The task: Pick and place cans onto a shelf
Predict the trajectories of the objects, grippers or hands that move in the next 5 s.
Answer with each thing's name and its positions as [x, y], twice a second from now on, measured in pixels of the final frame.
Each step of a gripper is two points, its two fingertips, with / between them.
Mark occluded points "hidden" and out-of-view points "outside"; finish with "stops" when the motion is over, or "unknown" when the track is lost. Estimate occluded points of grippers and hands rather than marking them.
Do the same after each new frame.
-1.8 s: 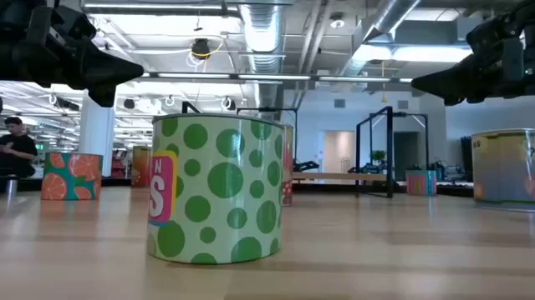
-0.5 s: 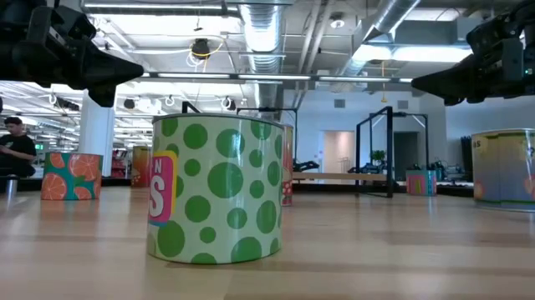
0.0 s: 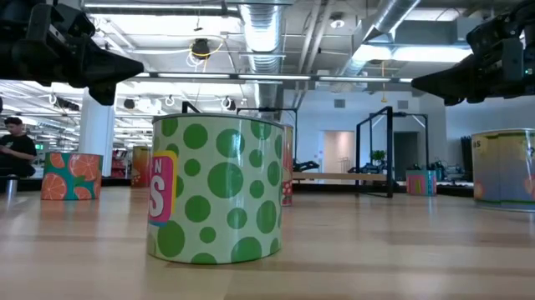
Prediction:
teal can with orange slices: [72, 176] [72, 176] [72, 176] [72, 176] [74, 176] [75, 176] [129, 144] [228, 108] hidden hidden hidden
robot's left gripper: [142, 70]/[142, 70] [144, 69]/[144, 69] [144, 44]/[144, 44] [157, 77]/[157, 77] [112, 117]/[108, 113] [83, 163]/[79, 164] [127, 140]/[127, 139] [248, 90]/[248, 90] [258, 113]/[258, 113] [247, 142]/[247, 142] [245, 145]/[245, 145]

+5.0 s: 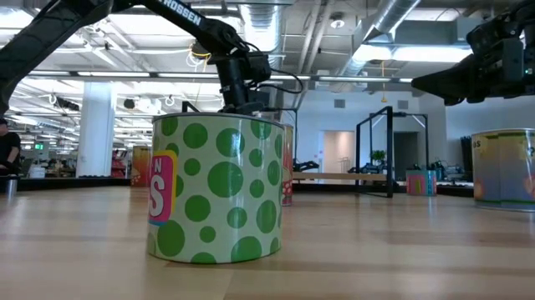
robot's left gripper: [245, 145]/[245, 145] [248, 151]/[248, 151] [247, 152]/[247, 152] [248, 152]/[248, 152] [247, 151]/[249, 152] [250, 124]/[252, 124] [276, 82]/[276, 82] [235, 57]/[235, 57] [202, 43]/[202, 43] [186, 45]/[186, 45] [182, 48]/[182, 48]
robot's right gripper: [412, 84]/[411, 85] [412, 84]/[411, 85] [412, 84]/[411, 85] [412, 84]/[411, 85] [412, 84]/[411, 85] [412, 84]/[411, 85] [412, 84]/[411, 85] [412, 84]/[411, 85] [412, 84]/[411, 85] [412, 80]/[411, 82] [414, 72]/[414, 73]

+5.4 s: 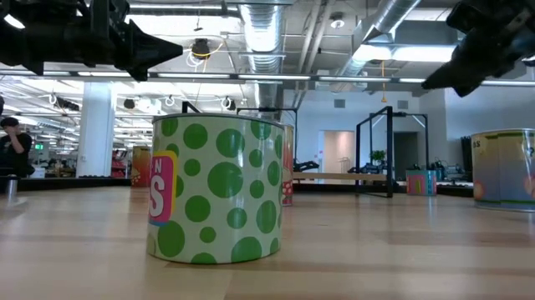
tall yellow and blue can: [509, 170] [509, 170] [509, 170] [509, 170] [492, 170] [430, 121] [359, 126] [288, 147] hidden hidden hidden
robot's left gripper: [182, 49]/[182, 49] [182, 55]/[182, 55] [182, 59]/[182, 59] [182, 65]/[182, 65] [182, 65]/[182, 65] [181, 68]/[181, 68] stops
robot's right gripper: [426, 83]/[425, 84] [518, 96]/[513, 98] [524, 129]/[511, 125] [514, 134]/[505, 133] [497, 136]/[496, 136] [447, 84]/[447, 84] [315, 70]/[315, 70] [292, 125]/[292, 125] [286, 129]/[286, 129] [283, 132]/[283, 131] [282, 129]/[281, 128]

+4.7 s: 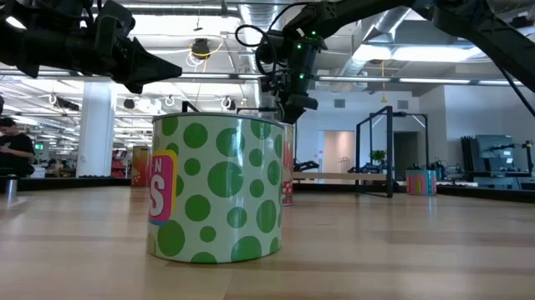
robot's left gripper: [181, 71]/[181, 71] [181, 71]/[181, 71] [181, 74]/[181, 74] [180, 76]/[180, 76] [179, 78]/[179, 78] [178, 77]/[178, 77] [178, 113]/[178, 113] [178, 112]/[178, 112] [192, 88]/[192, 88] [199, 98]/[199, 98] [198, 90]/[198, 90]
robot's right gripper: [283, 132]/[282, 131] [280, 129]/[279, 128] [266, 93]/[266, 93] [235, 51]/[235, 51] [261, 31]/[261, 31] [282, 14]/[282, 15] [270, 37]/[270, 37] [283, 68]/[282, 70] [289, 77]/[286, 79] [273, 126]/[268, 123] [270, 130]/[268, 128]

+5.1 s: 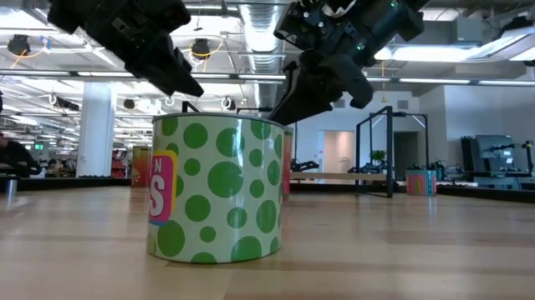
tall red and yellow can: [265, 164] [288, 133] [314, 131] [309, 147] [310, 152] stops
robot's left gripper: [200, 93]/[200, 93] [196, 110]/[196, 110] [197, 110]/[197, 110] [198, 110]/[198, 110] [198, 110]/[198, 110] [198, 110]/[198, 110] [198, 110]/[198, 110] [200, 105]/[200, 105] [198, 101]/[198, 101] [196, 106]/[196, 106] [191, 115]/[191, 115]
robot's right gripper: [269, 129]/[269, 129] [293, 83]/[293, 83] [312, 114]/[312, 114] [302, 127]/[302, 127] [303, 131]/[303, 131] [302, 129]/[305, 128] [317, 82]/[317, 82] [320, 58]/[320, 59] [339, 39]/[339, 40] [315, 69]/[309, 75] [323, 105]/[280, 104]

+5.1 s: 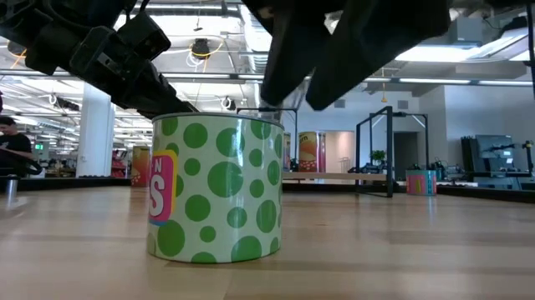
green polka-dot can: [216, 188] [216, 188] [243, 166] [295, 141] [322, 177] [322, 180] [321, 182] [321, 174] [321, 132] [329, 125] [337, 148]
robot's right gripper: [315, 104]/[271, 99] [299, 132]/[255, 123] [276, 142]/[274, 141] [308, 110]/[308, 110] [320, 154]/[320, 154] [312, 144]/[313, 146] [312, 133]/[309, 134] [324, 166]/[322, 163] [327, 136]/[327, 136] [328, 114]/[329, 114] [340, 138]/[340, 138]

